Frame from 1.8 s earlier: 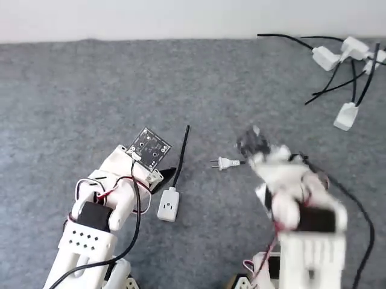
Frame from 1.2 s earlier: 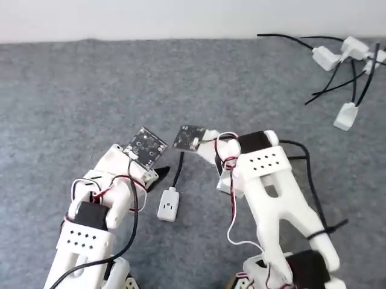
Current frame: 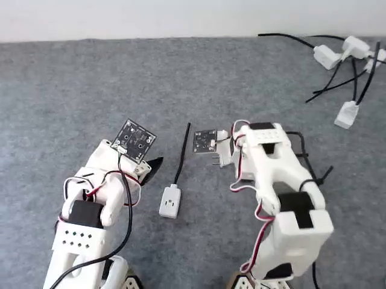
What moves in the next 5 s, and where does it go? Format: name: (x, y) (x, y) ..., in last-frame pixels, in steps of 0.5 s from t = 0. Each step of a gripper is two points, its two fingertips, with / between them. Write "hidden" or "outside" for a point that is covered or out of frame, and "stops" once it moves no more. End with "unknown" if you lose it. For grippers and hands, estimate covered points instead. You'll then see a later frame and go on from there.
white plug with black cord: (236, 161) (236, 161) (236, 161) (233, 175) (232, 182) (232, 187) (232, 190) (232, 190) (229, 180) (220, 165) (208, 159)
left gripper: (133, 139)/(163, 157) (133, 139)/(163, 157) (133, 139)/(163, 157) (133, 139)/(163, 157) (133, 139)/(163, 157) (133, 139)/(163, 157) (133, 139)/(163, 157) (133, 139)/(163, 157) (138, 135)/(169, 155) (152, 132)/(184, 158) (162, 134)/(195, 165)
right gripper: (238, 173)/(239, 152) (238, 171)/(238, 151) (237, 169)/(236, 154) (235, 178)/(233, 170) (233, 185)/(232, 178) (232, 190)/(231, 183) (232, 193)/(231, 187) (232, 193)/(231, 187) (229, 183)/(228, 176) (219, 168)/(219, 161) (207, 162)/(208, 155)

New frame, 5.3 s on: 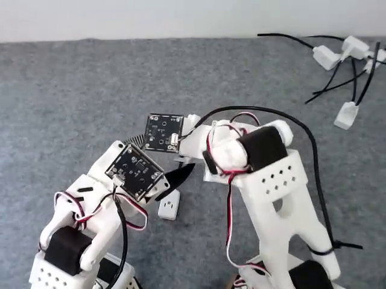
white plug with black cord: (201, 158) hidden hidden hidden hidden hidden hidden hidden hidden (169, 188) (170, 188)
left gripper: (161, 132)/(195, 163) (163, 126)/(206, 158) (145, 108)/(185, 147) (144, 110)/(178, 150) (155, 116)/(182, 154) (126, 118)/(159, 148) (51, 122)/(95, 120) (33, 144)/(74, 142) (25, 155)/(66, 152) (26, 157)/(67, 154) (27, 157)/(68, 155)
right gripper: (200, 162)/(201, 155) (196, 152)/(198, 144) (195, 151)/(197, 143) (193, 155)/(195, 148) (193, 157)/(195, 150) (193, 158)/(195, 150) (188, 160)/(190, 153) (171, 173)/(172, 166) (163, 186)/(163, 179) (165, 192)/(165, 184) (169, 192)/(169, 185)

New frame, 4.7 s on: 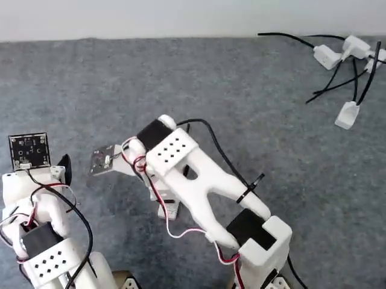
white plug with black cord: (169, 188) (170, 188) (169, 181) (170, 179) (168, 178) (168, 178) (165, 184) (164, 186) (163, 187) (164, 189) (166, 191)
left gripper: (26, 157)/(67, 154) (28, 158)/(69, 155) (28, 158)/(69, 155) (29, 158)/(70, 156) (30, 159)/(71, 157) (30, 159)/(71, 157) (30, 159)/(71, 157) (28, 159)/(69, 157) (26, 159)/(66, 157) (15, 161)/(55, 155) (3, 164)/(42, 154)
right gripper: (168, 192)/(168, 185) (169, 192)/(169, 185) (168, 186)/(168, 179) (169, 185)/(169, 177) (167, 183)/(167, 176) (167, 184)/(167, 176) (163, 190)/(163, 183) (162, 192)/(162, 185) (162, 193)/(162, 186) (163, 195)/(163, 187) (164, 197)/(166, 186)

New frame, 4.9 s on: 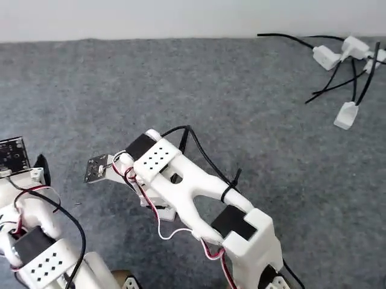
white plug with black cord: (166, 190) (167, 192) (168, 193) (169, 182) (194, 146) (204, 153) stops
white socket with black cord: (169, 196) (169, 197) (169, 197) (168, 185) (188, 136) (197, 135) stops
left gripper: (3, 164)/(42, 154) (3, 164)/(42, 154) (3, 164)/(42, 154) (17, 154)/(58, 149) (41, 137)/(86, 140) (78, 145)/(116, 155) (104, 164)/(135, 177) (127, 185)/(152, 200) (142, 201)/(159, 212) (151, 212)/(158, 217) (151, 212)/(158, 217)
right gripper: (164, 197)/(166, 187) (166, 197)/(168, 186) (168, 196)/(170, 185) (171, 177)/(172, 169) (203, 125)/(205, 119) (229, 114)/(241, 101) (242, 141)/(260, 126) (252, 179)/(274, 162) (265, 196)/(282, 183) (280, 199)/(287, 194) (280, 199)/(287, 194)

